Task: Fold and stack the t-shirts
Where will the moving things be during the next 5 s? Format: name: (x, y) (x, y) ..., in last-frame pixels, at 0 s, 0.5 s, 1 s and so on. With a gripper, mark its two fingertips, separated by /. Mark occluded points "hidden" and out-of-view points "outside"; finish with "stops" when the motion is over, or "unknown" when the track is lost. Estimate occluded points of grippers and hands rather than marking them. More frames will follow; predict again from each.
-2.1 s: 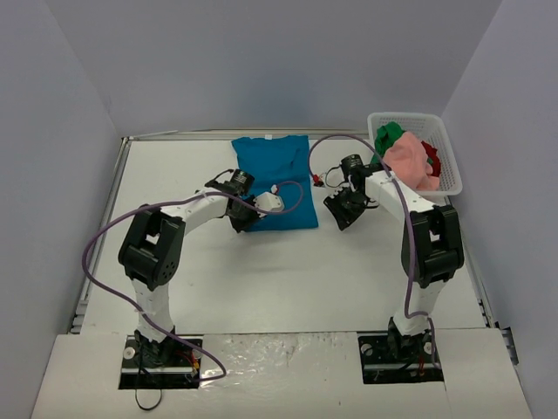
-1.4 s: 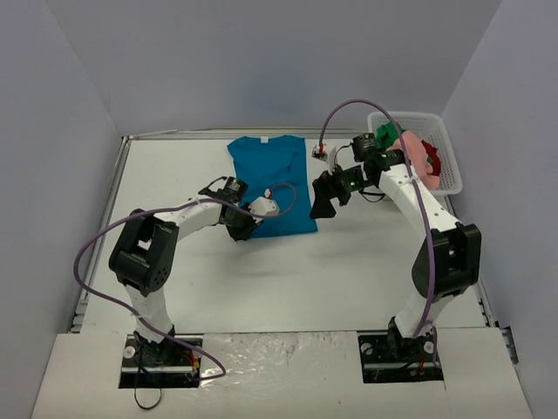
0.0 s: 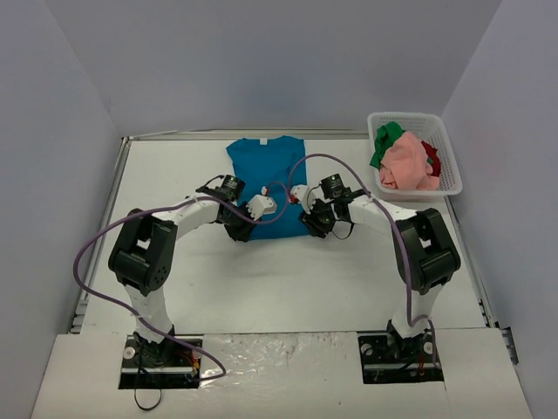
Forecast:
blue t-shirt: (271, 187) (271, 187) (278, 193) (280, 203) (279, 215) (279, 228) (278, 232) (278, 228) (279, 225) stops
robot's left gripper: (247, 241)/(247, 241) (248, 241)/(248, 241) (248, 242)/(248, 242) (244, 254)/(244, 254) (240, 267)/(240, 267) (239, 263)/(239, 263) (239, 239)/(239, 239) (236, 221)/(236, 221) (236, 208)/(236, 209) (237, 202)/(238, 206) (226, 175)/(234, 188)
robot's right gripper: (311, 235)/(313, 229) (309, 235)/(312, 230) (315, 237)/(315, 237) (315, 253)/(315, 253) (322, 267)/(322, 267) (321, 255)/(321, 255) (317, 231)/(317, 231) (313, 213)/(313, 213) (309, 196)/(309, 196) (304, 197)/(305, 195) (309, 192)/(316, 179)

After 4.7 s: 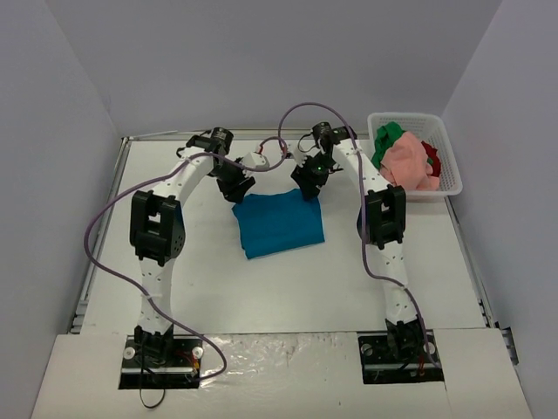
robot's left gripper: (237, 194)/(241, 201) (212, 174)/(225, 190) (208, 218)/(226, 226) (196, 211)/(213, 209) (177, 213)/(195, 208) (176, 214)/(194, 208) (176, 212)/(194, 207) (185, 212)/(201, 205) (213, 217)/(224, 203) (240, 229)/(249, 213) (245, 230)/(255, 213)
robot's right gripper: (305, 199)/(309, 190) (315, 188)/(323, 175) (308, 233)/(315, 216) (269, 242)/(272, 223) (252, 255)/(254, 237) (250, 259)/(251, 243) (253, 255)/(253, 253) (253, 247)/(253, 247) (250, 231)/(250, 231) stops

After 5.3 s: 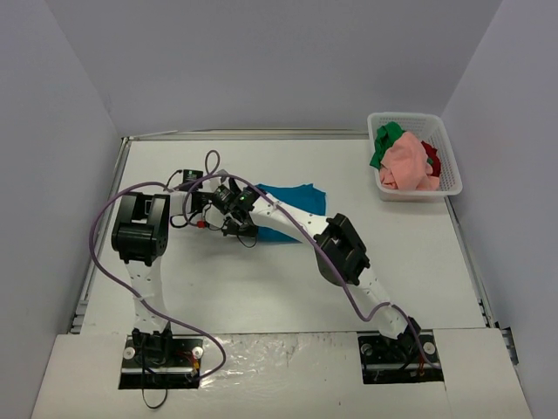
blue t-shirt: (284, 215) (285, 213) (286, 213) (284, 215) (255, 206) (208, 190) (188, 187) (175, 184) (168, 180) (163, 176) (162, 175)
robot's left gripper: (249, 226)/(258, 210) (255, 225)/(258, 221) (258, 223)/(259, 223) (256, 223)/(256, 222) (231, 210)/(231, 210) (176, 194)/(176, 194) (157, 187)/(157, 187) (142, 186)/(142, 186) (134, 179)/(135, 179) (130, 175)/(130, 175) (129, 180)/(129, 180)
robot's right gripper: (252, 233)/(253, 233) (256, 234)/(256, 234) (257, 238)/(259, 222) (300, 242)/(306, 212) (324, 244)/(335, 220) (327, 247)/(339, 225) (334, 248)/(347, 228) (335, 251)/(348, 232) stops

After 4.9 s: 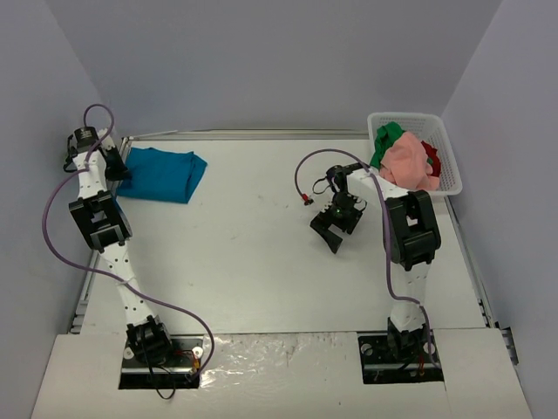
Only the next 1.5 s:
robot's left gripper: (128, 178)/(128, 178) (121, 184)/(136, 177) (86, 148)/(107, 140) (121, 184)/(149, 185)
robot's right gripper: (334, 253)/(348, 236) (335, 253)/(348, 236) (334, 253)/(348, 236) (325, 221)/(342, 203)

